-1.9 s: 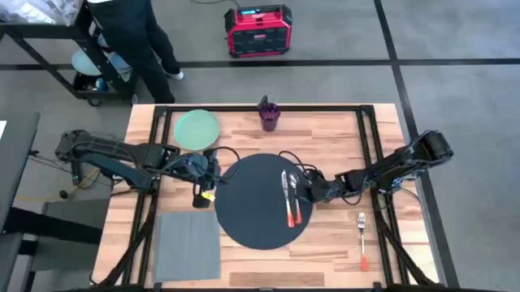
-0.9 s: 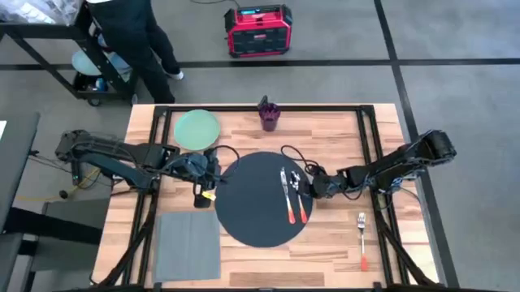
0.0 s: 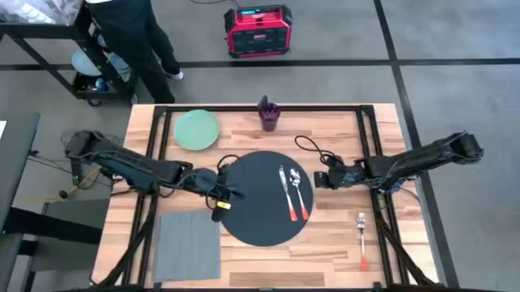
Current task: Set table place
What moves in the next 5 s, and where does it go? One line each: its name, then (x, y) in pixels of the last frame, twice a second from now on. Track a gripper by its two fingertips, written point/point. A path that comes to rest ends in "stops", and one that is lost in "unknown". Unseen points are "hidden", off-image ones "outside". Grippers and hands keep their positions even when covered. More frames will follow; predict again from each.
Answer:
left gripper: (244, 198)/(242, 193) (232, 234)/(227, 224) (225, 238)/(226, 226) (223, 240)/(226, 228) (219, 241)/(224, 231) stops
right gripper: (314, 185)/(315, 174) (314, 191)/(314, 181) (316, 195)/(314, 186) (317, 197)/(315, 188) (319, 201)/(315, 193) (319, 202)/(315, 195) (320, 204)/(316, 198) (320, 205)/(316, 201) (321, 207)/(317, 205) stops

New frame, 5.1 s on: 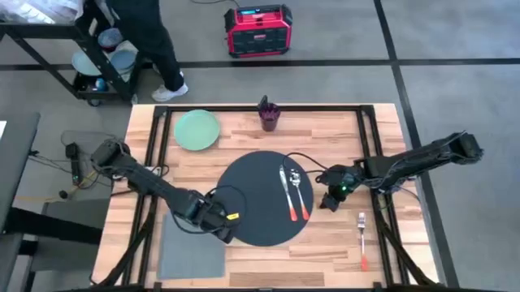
left gripper: (221, 237)/(227, 233) (223, 241)/(231, 236) (226, 239)/(232, 234) (225, 239)/(231, 235) (226, 241)/(231, 237) (228, 242)/(232, 238) (225, 242)/(230, 238) (220, 248)/(227, 243) (213, 253)/(221, 246) (224, 252)/(231, 245) (226, 258)/(234, 251)
right gripper: (323, 209)/(319, 208) (323, 210)/(319, 208) (325, 213)/(322, 212) (325, 213)/(322, 212) (325, 214)/(322, 212) (326, 215)/(323, 213) (327, 216)/(324, 214) (328, 216)/(325, 214) (330, 218)/(327, 216) (333, 222)/(330, 220) (334, 224)/(331, 222)

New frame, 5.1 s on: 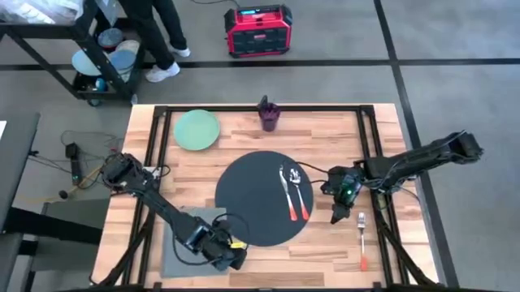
left gripper: (226, 260)/(234, 252) (224, 262)/(233, 256) (225, 265)/(234, 260) (223, 272)/(232, 267) (223, 275)/(232, 271) (223, 277)/(232, 273) (223, 275)/(232, 272) (225, 275)/(231, 272) (226, 275)/(231, 273) stops

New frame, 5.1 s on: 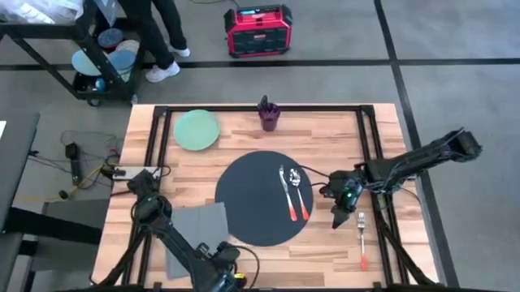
grey cloth napkin: (197, 241) (193, 246) (193, 246) (193, 246) (193, 246) (191, 246) (189, 245) (186, 246) (182, 251) (179, 257) (180, 257)
left gripper: (226, 270)/(229, 268) (207, 278)/(210, 277) (207, 278)/(210, 277) (205, 278)/(208, 277) (203, 276)/(206, 274) (198, 275)/(201, 273) (188, 277)/(191, 275) (181, 282)/(184, 281) (170, 287)/(174, 285) (159, 288)/(162, 286) (158, 285)/(161, 284)
right gripper: (335, 229)/(331, 227) (340, 235)/(338, 234) (340, 235)/(337, 234) (339, 234)/(336, 233) (339, 234)/(336, 233) (335, 233)/(333, 231) (326, 229)/(323, 226) (321, 226)/(319, 224) (320, 224)/(317, 222) (316, 222)/(314, 220) (310, 219)/(308, 216)

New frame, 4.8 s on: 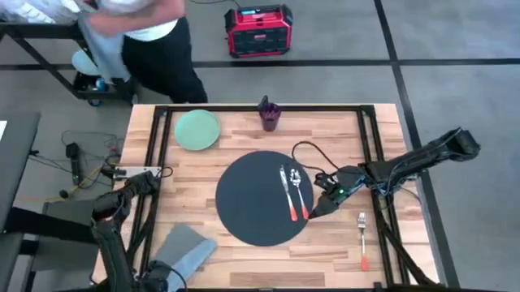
grey cloth napkin: (180, 257) (180, 257) (180, 257) (181, 258) (181, 258) (180, 259) (172, 260) (191, 242) (209, 223) (224, 222) (235, 225)
left gripper: (157, 286)/(160, 285) (160, 284)/(163, 282) (162, 284)/(165, 282) (165, 281)/(168, 279) (165, 281)/(169, 279) (192, 276)/(196, 273) (192, 266)/(196, 264) (205, 250)/(209, 247) (219, 234)/(223, 230) (233, 230)/(237, 226) (249, 230)/(253, 226)
right gripper: (310, 219)/(308, 217) (310, 218)/(308, 216) (312, 224)/(310, 221) (315, 228)/(313, 225) (316, 230)/(313, 224) (317, 230)/(313, 224) (320, 234)/(317, 228) (325, 240)/(321, 233) (329, 245)/(326, 238) stops

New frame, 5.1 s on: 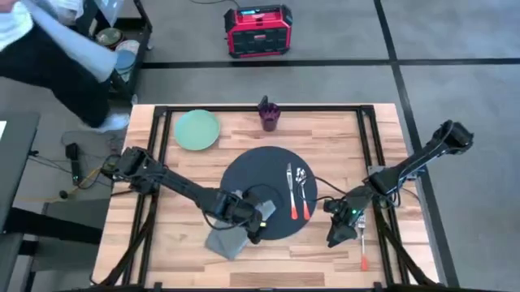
left gripper: (253, 230)/(257, 226) (248, 226)/(254, 221) (247, 224)/(254, 219) (247, 224)/(254, 219) (246, 224)/(253, 220) (239, 225)/(246, 220) (233, 227)/(240, 221) (230, 225)/(237, 220) (228, 229)/(236, 224) (225, 237)/(234, 231) (223, 250)/(233, 243)

